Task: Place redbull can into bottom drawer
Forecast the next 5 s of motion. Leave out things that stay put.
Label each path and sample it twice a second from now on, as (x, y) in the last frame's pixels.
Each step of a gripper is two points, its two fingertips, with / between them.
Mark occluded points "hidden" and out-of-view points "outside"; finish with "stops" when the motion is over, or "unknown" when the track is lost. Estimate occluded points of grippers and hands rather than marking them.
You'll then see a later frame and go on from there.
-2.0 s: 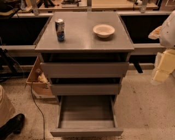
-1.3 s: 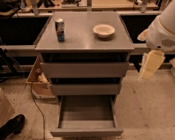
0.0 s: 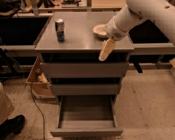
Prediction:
white gripper with yellow fingers: (101, 59)/(104, 28) (99, 57)/(102, 27) (92, 53)/(97, 25) (84, 49)/(91, 23) (76, 45)/(85, 23) (70, 43)/(81, 22) (65, 41)/(77, 22) (58, 38)/(69, 22) (54, 35)/(61, 23) (52, 32)/(56, 24) (52, 31)/(54, 24)

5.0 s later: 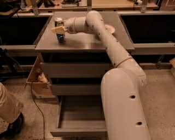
blue and silver Red Bull can: (60, 30) (60, 31) (61, 32) (60, 33) (59, 35) (52, 37) (43, 42) (50, 54) (62, 65) (60, 65) (72, 75)
white gripper with yellow fingers: (52, 31)/(54, 24) (53, 32)/(55, 25) (53, 34)/(56, 26) (52, 36)/(54, 27) (51, 37)/(53, 29) (42, 39)/(45, 31) (31, 45)/(34, 36) (38, 58)/(41, 50) (51, 69)/(53, 61) (50, 69)/(52, 60) (63, 80)/(64, 71)

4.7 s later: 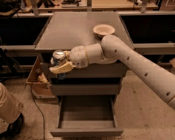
blue and silver Red Bull can: (60, 65) (78, 80) (91, 89) (98, 95) (100, 98) (99, 101) (99, 105) (100, 110) (100, 113) (99, 114) (97, 114)
white gripper with yellow fingers: (50, 69)/(51, 60) (69, 85)/(71, 76) (83, 95)/(84, 86) (90, 99)/(91, 91) (92, 101)/(94, 94) (92, 104)/(94, 97) (93, 108)/(94, 101) (93, 112)/(95, 106) (93, 114)/(95, 109) (92, 115)/(94, 110) (91, 115)/(93, 109)

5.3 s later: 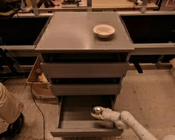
blue and silver Red Bull can: (97, 113) (97, 113) (98, 112) (96, 112) (95, 113) (95, 113) (94, 113) (93, 113) (93, 112) (92, 113) (93, 112)
white gripper with yellow fingers: (91, 113)/(94, 109) (92, 113)/(94, 108) (92, 113)/(95, 108) (92, 114)/(94, 108) (92, 115)/(93, 109) (91, 115)/(92, 109) (90, 116)/(91, 110) (90, 116)/(91, 109) (90, 116)/(91, 109) (90, 122)/(94, 105) (92, 123)/(98, 103)

